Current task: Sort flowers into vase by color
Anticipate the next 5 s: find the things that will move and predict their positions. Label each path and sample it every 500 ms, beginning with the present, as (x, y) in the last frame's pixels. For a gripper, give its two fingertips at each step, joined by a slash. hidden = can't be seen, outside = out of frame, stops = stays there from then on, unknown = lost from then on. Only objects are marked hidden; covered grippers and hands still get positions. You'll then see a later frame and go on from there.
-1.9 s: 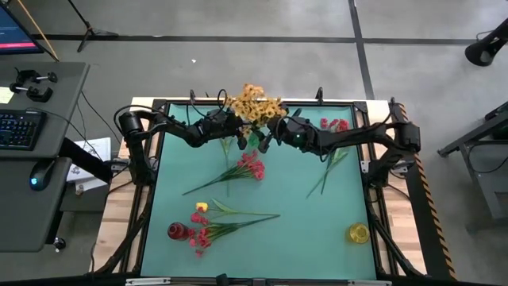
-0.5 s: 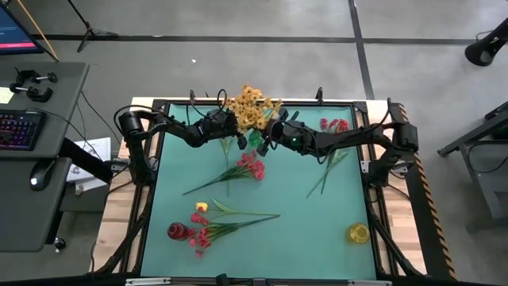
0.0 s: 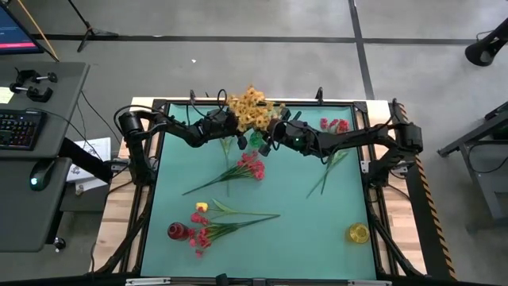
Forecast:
red flower bunch: (236, 172) (236, 172) (236, 172) (236, 172) (236, 172) (236, 172) (237, 172) (238, 171) (238, 172) (230, 180) (208, 194)
robot's left gripper: (254, 125)/(254, 125) (253, 125)/(253, 125) (245, 116)/(245, 116) (231, 136)/(231, 136) (220, 197)/(220, 197) (217, 176)/(217, 177) (211, 171)/(213, 181) (216, 174)/(218, 183) (217, 175)/(217, 175) (207, 192)/(207, 192) (182, 206)/(182, 206)
robot's right gripper: (254, 124)/(256, 120) (262, 131)/(271, 115) (277, 126)/(287, 109) (283, 151)/(291, 135) (269, 187)/(273, 169) (262, 187)/(266, 171) (257, 186)/(262, 169) stops

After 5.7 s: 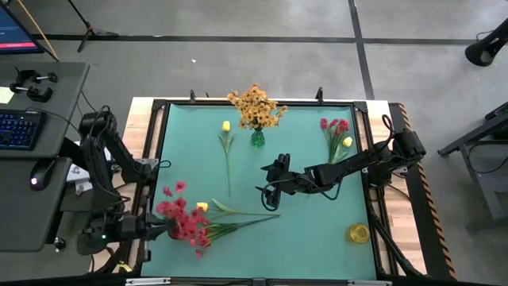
red flower bunch: (178, 214) (182, 217) (185, 219) (192, 220) (191, 222) (185, 224) (181, 218) (177, 221) stops
robot's left gripper: (176, 223)/(176, 223) (179, 222)/(179, 222) (180, 224)/(180, 224) (179, 222)/(179, 226) (178, 216)/(179, 228) (165, 218)/(165, 232) (164, 220)/(164, 234) (157, 225)/(156, 240) (156, 217)/(157, 232) (166, 211)/(168, 225) (169, 213)/(170, 227)
robot's right gripper: (256, 187)/(261, 170) (256, 187)/(261, 170) (256, 187)/(261, 170) (255, 187)/(260, 170) (255, 187)/(260, 170) (254, 186)/(259, 169) (254, 186)/(259, 169) (254, 186)/(259, 169) (254, 186)/(259, 169) (248, 221)/(246, 203) (236, 232)/(233, 214)

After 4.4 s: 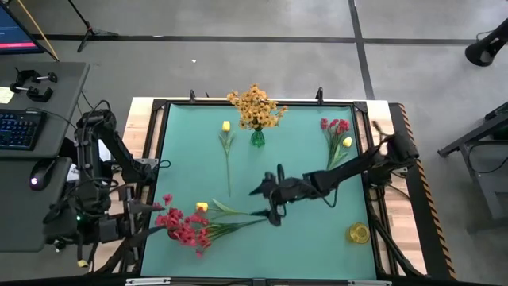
red flower bunch: (221, 230) (221, 230) (221, 230) (221, 230) (221, 229) (226, 227) (237, 220) (245, 209) (263, 201) (265, 170) (246, 151)
robot's left gripper: (165, 210)/(167, 224) (169, 213)/(170, 227) (169, 213)/(171, 227) (169, 213)/(171, 227) (169, 213)/(171, 227) (169, 213)/(171, 227) (172, 210)/(174, 224) (187, 178)/(193, 191) (180, 147)/(188, 160) (187, 136)/(191, 150) (213, 139)/(216, 152)
robot's right gripper: (250, 213)/(249, 196) (238, 232)/(236, 214) (236, 240)/(234, 226) (236, 234)/(234, 223) (236, 233)/(235, 223) (242, 225)/(242, 225) (255, 214)/(255, 214) (264, 201)/(264, 201) (282, 201)/(282, 201) (272, 180)/(272, 180) (252, 162)/(252, 162)

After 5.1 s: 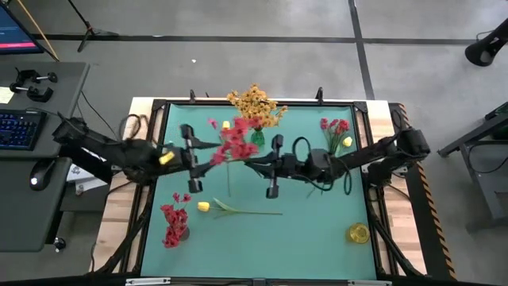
red flower bunch: (241, 149) (232, 158) (222, 167) (219, 170) (218, 170) (192, 156) (145, 169) (143, 141) (146, 165) (147, 188) (136, 209)
robot's left gripper: (222, 145)/(224, 158) (232, 162)/(231, 178) (234, 166)/(232, 184) (241, 170)/(238, 187) (242, 171)/(241, 182) (218, 163)/(218, 163) (173, 184)/(173, 185) (175, 146)/(175, 146) (162, 188)/(162, 188) (163, 209)/(163, 209) (157, 216)/(157, 216)
robot's right gripper: (246, 161)/(246, 161) (236, 169)/(236, 169) (235, 178)/(235, 178) (234, 176)/(234, 176) (233, 179)/(233, 179) (235, 177)/(236, 164) (242, 193)/(243, 175) (247, 202)/(246, 185) (249, 203)/(249, 187) stops

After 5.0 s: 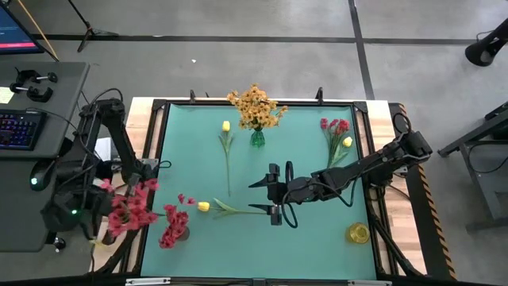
red flower bunch: (136, 209) (132, 207) (141, 211) (145, 216) (148, 220) (150, 223) (152, 229) (152, 226) (148, 233) (143, 235) (143, 235)
robot's left gripper: (157, 216)/(157, 216) (154, 217)/(153, 217) (163, 222)/(163, 222) (166, 225)/(166, 225) (168, 228)/(168, 229) (169, 222)/(166, 235) (161, 225)/(154, 240) (154, 213)/(145, 226) (146, 214)/(136, 224) (146, 207)/(133, 218) (165, 151)/(165, 166)

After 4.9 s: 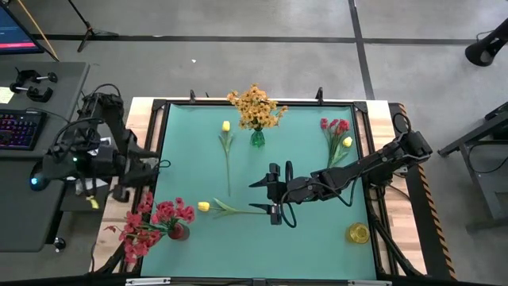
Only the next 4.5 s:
red flower bunch: (333, 145) (333, 145) (333, 145) (333, 145) (333, 145) (332, 145) (332, 145) (332, 145) (330, 145) (329, 133)
robot's left gripper: (162, 156)/(161, 171) (184, 147)/(189, 159) (213, 135)/(217, 146) (237, 134)/(240, 145) (249, 153)/(251, 163) (248, 168)/(249, 178) (247, 170)/(248, 181) (247, 169)/(248, 180) stops
robot's right gripper: (249, 204)/(249, 187) (257, 174)/(263, 161) (264, 162)/(272, 151) (290, 155)/(300, 147) (325, 145)/(338, 145) (330, 142)/(342, 143) (327, 140)/(339, 142) (327, 142)/(339, 143) (331, 143)/(332, 143) (324, 127)/(325, 127)

